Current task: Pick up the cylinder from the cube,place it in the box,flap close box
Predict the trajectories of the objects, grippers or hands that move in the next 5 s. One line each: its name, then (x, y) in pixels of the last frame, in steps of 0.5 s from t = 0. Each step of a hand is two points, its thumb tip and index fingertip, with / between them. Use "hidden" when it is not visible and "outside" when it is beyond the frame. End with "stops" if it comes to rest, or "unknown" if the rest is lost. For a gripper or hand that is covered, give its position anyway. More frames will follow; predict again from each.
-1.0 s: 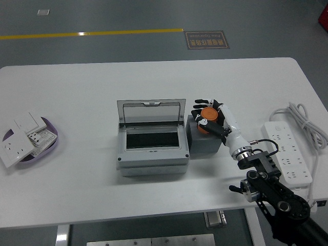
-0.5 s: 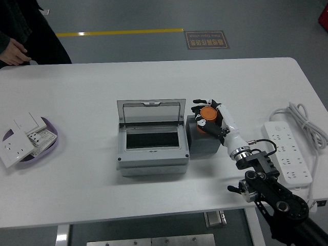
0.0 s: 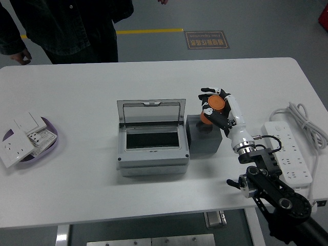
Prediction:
orange cylinder: (213, 109) (205, 89) (182, 98) (163, 116) (161, 125) (163, 131) (161, 138) hidden hidden hidden hidden
transparent hinged box lid: (152, 112) (152, 112) (152, 112) (152, 112) (152, 112) (152, 112) (152, 113) (152, 112) (152, 114) (152, 120) (154, 133)
white and black robot hand: (204, 100)/(201, 90) (192, 83)/(188, 75) (165, 94)/(160, 91) (146, 117)/(141, 116) (144, 131)/(139, 128) (144, 136)/(141, 127) (143, 139)/(138, 124) (144, 120)/(139, 100) (145, 108)/(142, 90) (151, 121)/(146, 104) (165, 133)/(154, 118)
human hand on the left: (30, 58)/(28, 63) (90, 66)/(88, 74) (131, 97)/(112, 122) (136, 100)/(117, 128) (135, 100)/(117, 128) (135, 99)/(117, 127) (136, 100)/(117, 128) (136, 100)/(117, 128) (135, 100)/(117, 128) (135, 101)/(117, 128) (130, 99)/(108, 123)
human hand on the right: (159, 1)/(165, 4) (171, 71)/(175, 79) (172, 98)/(189, 119) (173, 99)/(192, 116) (173, 99)/(189, 118) (174, 98)/(188, 119) (173, 101)/(187, 120) (174, 99)/(188, 119) (174, 101)/(186, 122) (174, 101)/(188, 120) (175, 103)/(191, 116)

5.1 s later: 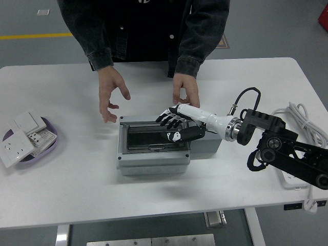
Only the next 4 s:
white and black robot hand: (168, 135)/(156, 121) (176, 107)/(164, 93) (232, 71)/(229, 59) (282, 69)/(280, 52) (286, 82)/(285, 57) (284, 74)/(288, 57) (285, 68)/(292, 54) (288, 65)/(295, 52) (288, 63)/(295, 51)
human hand on the left: (128, 99)/(106, 122) (31, 36)/(23, 57) outside outside outside outside outside outside outside
human hand on the right: (175, 104)/(191, 116) (96, 59)/(100, 70) outside outside outside outside outside outside outside

